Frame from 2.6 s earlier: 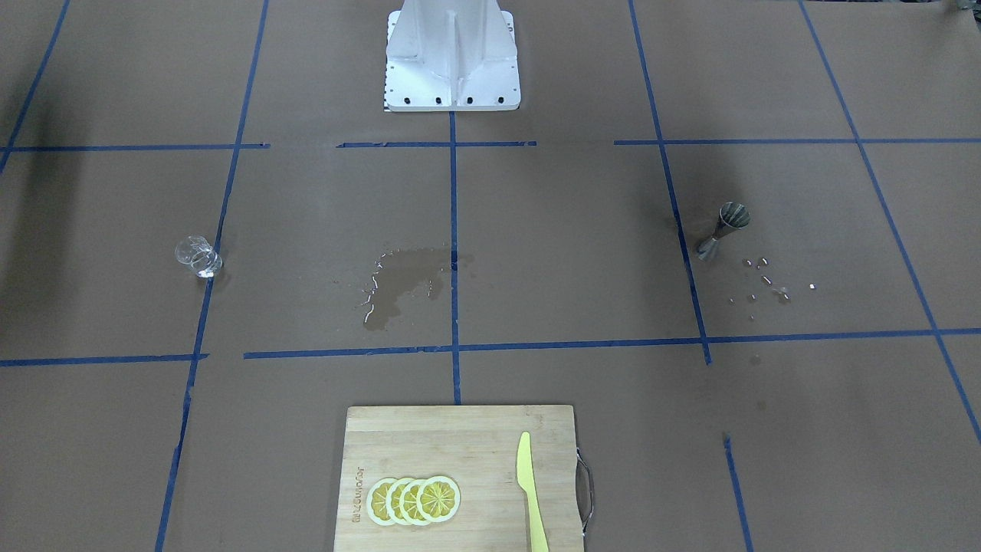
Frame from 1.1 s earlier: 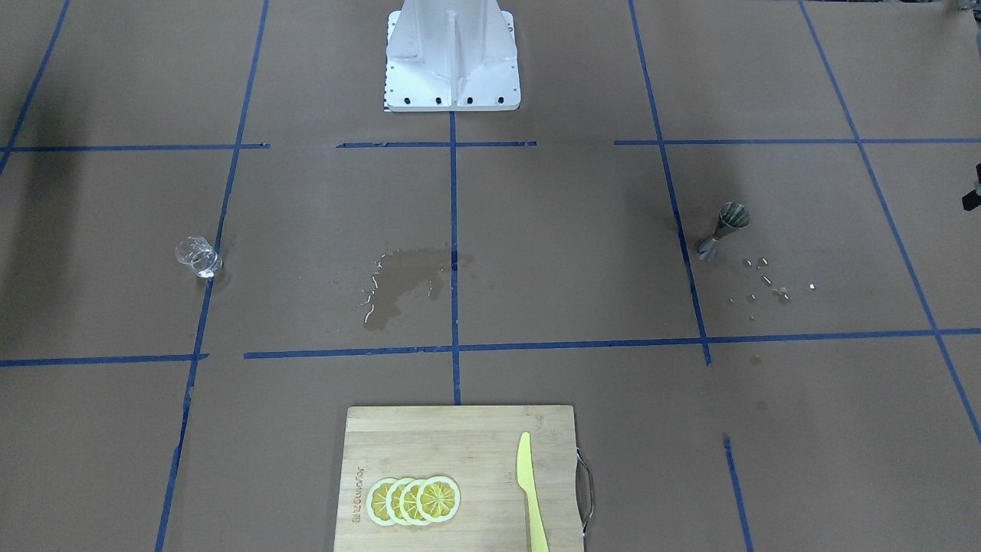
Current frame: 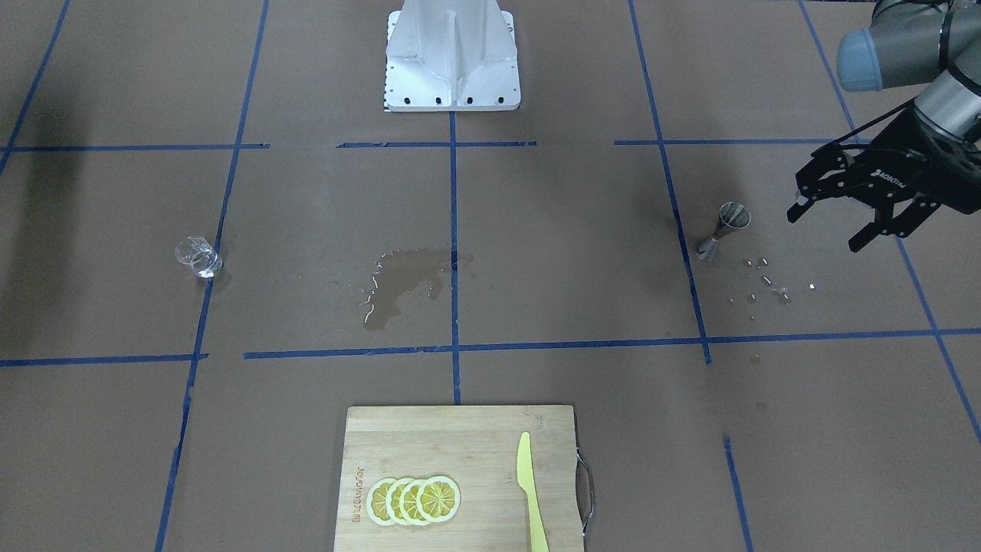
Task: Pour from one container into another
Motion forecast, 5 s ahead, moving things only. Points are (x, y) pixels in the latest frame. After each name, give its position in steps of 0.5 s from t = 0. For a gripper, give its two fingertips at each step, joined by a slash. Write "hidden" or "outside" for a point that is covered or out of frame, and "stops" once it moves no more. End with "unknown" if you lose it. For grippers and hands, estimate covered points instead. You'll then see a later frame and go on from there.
robot's left gripper: (850, 246)/(793, 220) (820, 235)/(760, 209) (770, 222)/(709, 208) (771, 192)/(717, 184) (767, 186)/(713, 181) (759, 202)/(706, 199) (755, 214)/(703, 213) (746, 227)/(695, 228) (738, 236)/(692, 236) (738, 240)/(696, 240) (744, 244)/(704, 245)

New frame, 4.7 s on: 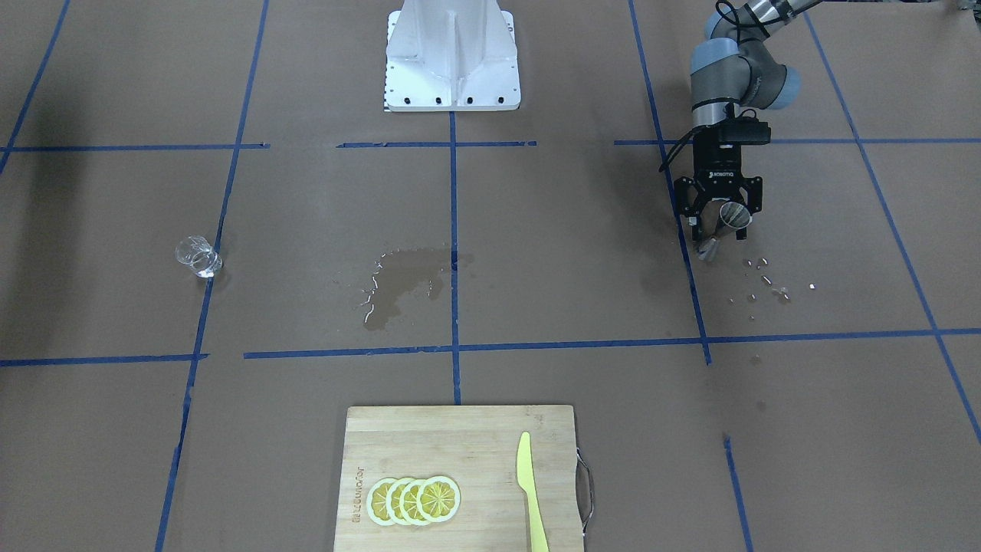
steel jigger: (723, 228) (723, 229) (722, 230) (723, 227) (690, 220) (635, 211) (590, 214) (547, 219) (504, 224) (462, 230) (458, 230)
robot's left gripper: (741, 241)/(699, 241) (742, 245)/(705, 245) (731, 248)/(707, 248) (724, 248)/(712, 248) (712, 242)/(700, 240) (636, 238)/(623, 236) (571, 231)/(558, 228) (548, 238)/(535, 235) (492, 255)/(480, 250) (457, 254)/(446, 247) (454, 255)/(444, 248)
robot's right gripper: outside outside outside outside outside outside (106, 205)/(47, 233) (166, 196)/(106, 217) (178, 197)/(118, 209) (205, 199)/(145, 205) (217, 210)/(158, 213)

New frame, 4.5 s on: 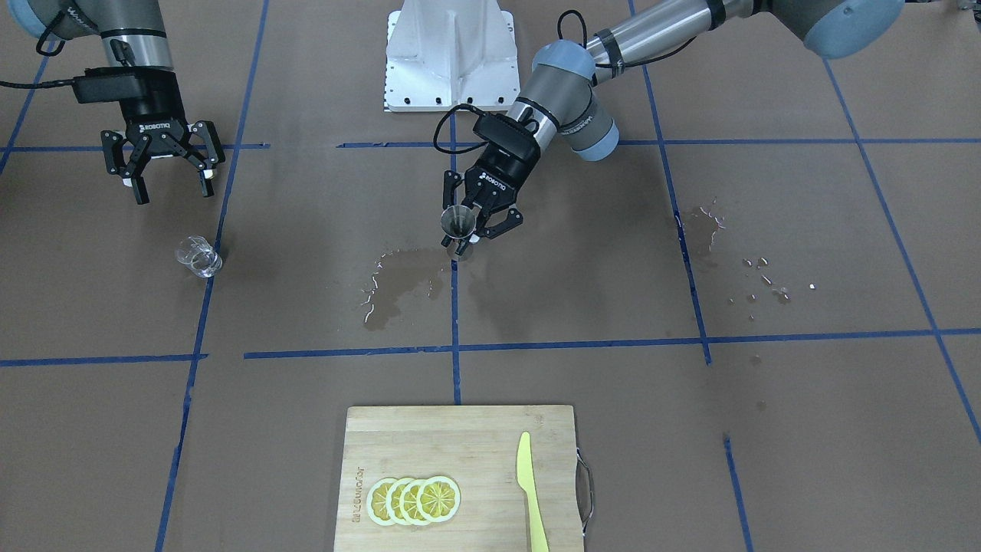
clear glass measuring cup: (198, 256) (198, 256) (198, 256) (198, 256) (198, 256) (198, 256) (198, 256) (199, 256) (208, 259) (221, 263) (255, 248)
robot's right gripper: (207, 199)/(147, 205) (218, 211)/(159, 213) (230, 225)/(173, 226) (228, 235)/(171, 234) (231, 249)/(175, 247) (225, 259)/(170, 257) (226, 264)/(174, 262) (228, 266)/(180, 265) (220, 270)/(190, 270) (239, 277)/(208, 278) (264, 266)/(230, 269)

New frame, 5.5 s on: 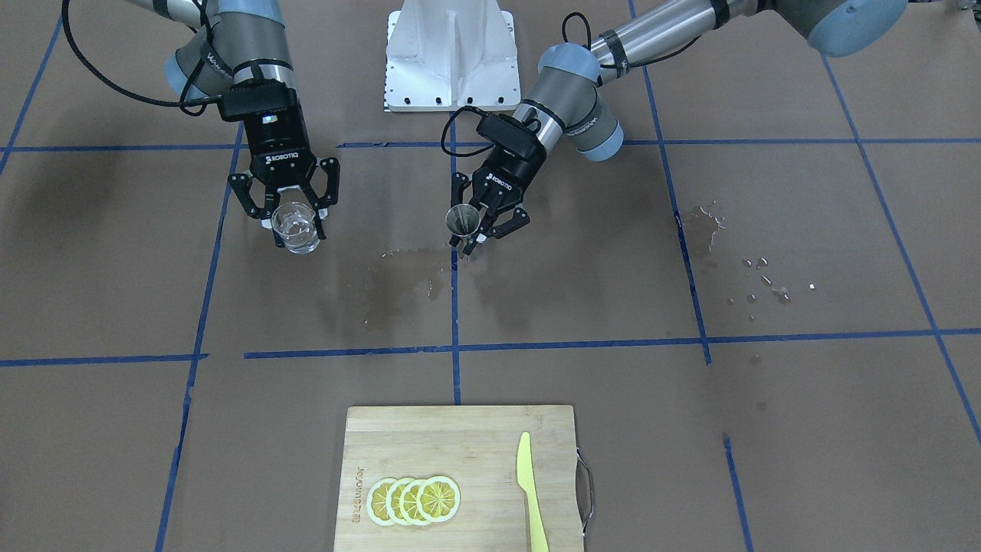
steel jigger: (463, 228) (457, 227) (450, 226) (444, 226) stops
clear glass measuring cup: (294, 228) (324, 214) (353, 199) (383, 184) (393, 181) (401, 180) (408, 182) stops
robot's left gripper: (464, 254)/(453, 247) (454, 251)/(444, 244) (447, 249)/(437, 243) stops
robot's right gripper: (319, 241)/(284, 248) (360, 222)/(324, 228) (383, 207)/(346, 212) (400, 201)/(364, 205) (414, 195)/(380, 197) (415, 196)/(382, 197) (418, 200)/(387, 200) (413, 205)/(385, 204) stops

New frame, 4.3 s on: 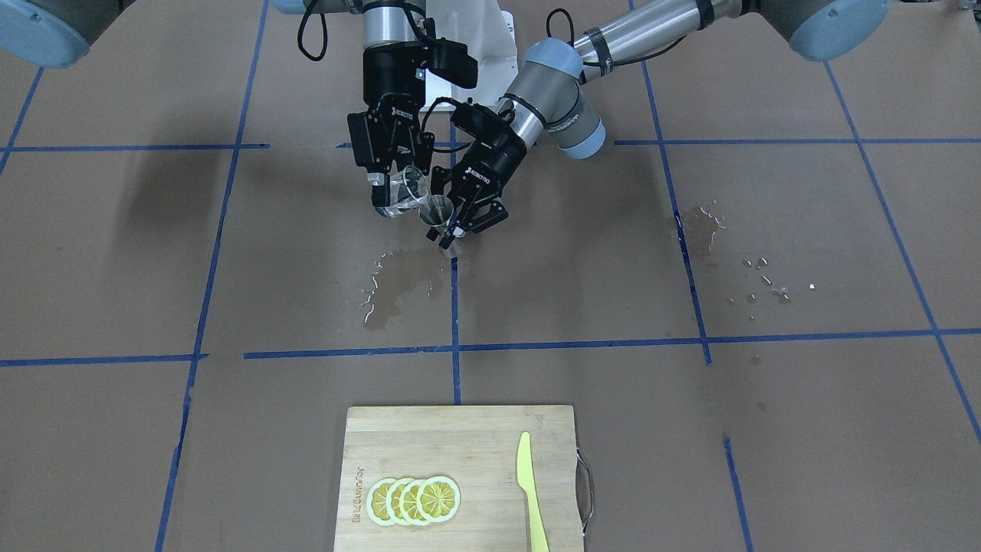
steel jigger: (441, 222) (441, 222) (440, 222) (440, 221) (440, 221) (440, 221) (440, 221) (440, 221) (446, 219) (463, 215) (513, 208)
clear glass measuring cup: (405, 190) (406, 189) (406, 188) (406, 187) (406, 187) (406, 187) (407, 187) (408, 187) (398, 184) (364, 175) (303, 183)
robot's left gripper: (441, 248)/(431, 241) (440, 247)/(430, 240) (440, 246)/(430, 240) (439, 245)/(429, 239) (439, 245)/(429, 238) (439, 245)/(429, 238) (439, 245)/(429, 238) (439, 245)/(429, 238) (439, 244)/(429, 237) (454, 245)/(443, 238) (499, 235)/(488, 230)
robot's right gripper: (405, 211)/(383, 209) (407, 210)/(387, 208) (407, 208)/(390, 205) (406, 208)/(391, 203) (407, 206)/(395, 202) (406, 206)/(397, 202) (404, 206)/(397, 201) (406, 207)/(397, 201) (412, 208)/(392, 203) (390, 197)/(354, 196) (331, 201)/(292, 203)

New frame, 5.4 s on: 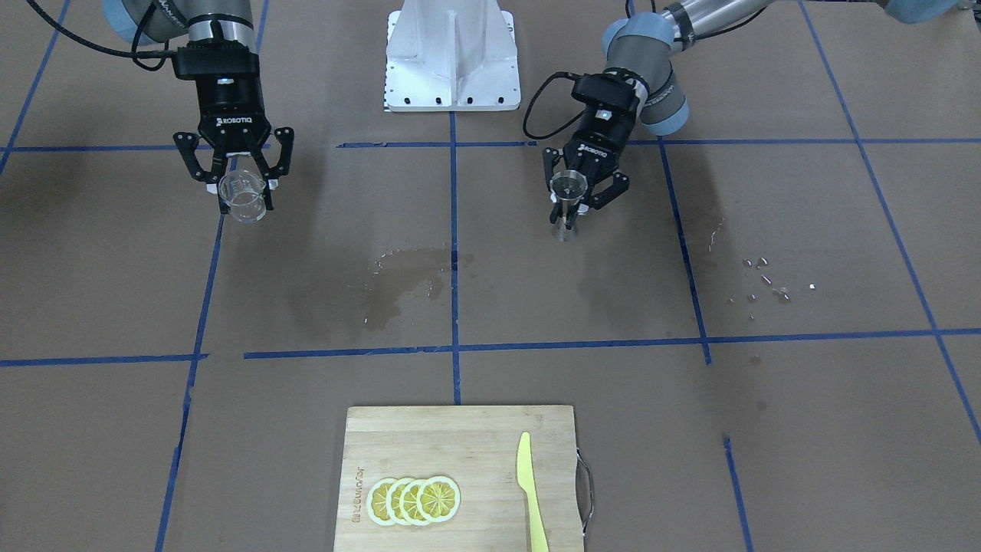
steel jigger: (567, 201) (686, 195) (718, 191) (736, 186) (735, 186) (724, 189) (720, 191) stops
clear glass measuring cup: (242, 196) (222, 203) (221, 203) (223, 203) (224, 202) (226, 202) (229, 202) (231, 201) stops
robot's left gripper: (564, 228)/(551, 223) (690, 221)/(676, 217) (748, 217)/(735, 213) (748, 208)/(736, 206) (735, 209)/(723, 206) (714, 211)/(702, 208) stops
robot's right gripper: (269, 212)/(231, 215) (244, 221)/(205, 223) (244, 222)/(205, 224) (247, 221)/(208, 224) (249, 220)/(211, 223) (251, 219)/(213, 222) (255, 218)/(217, 221) (257, 217)/(218, 221) (258, 217)/(220, 221) (260, 216)/(222, 219) (266, 215)/(228, 219)

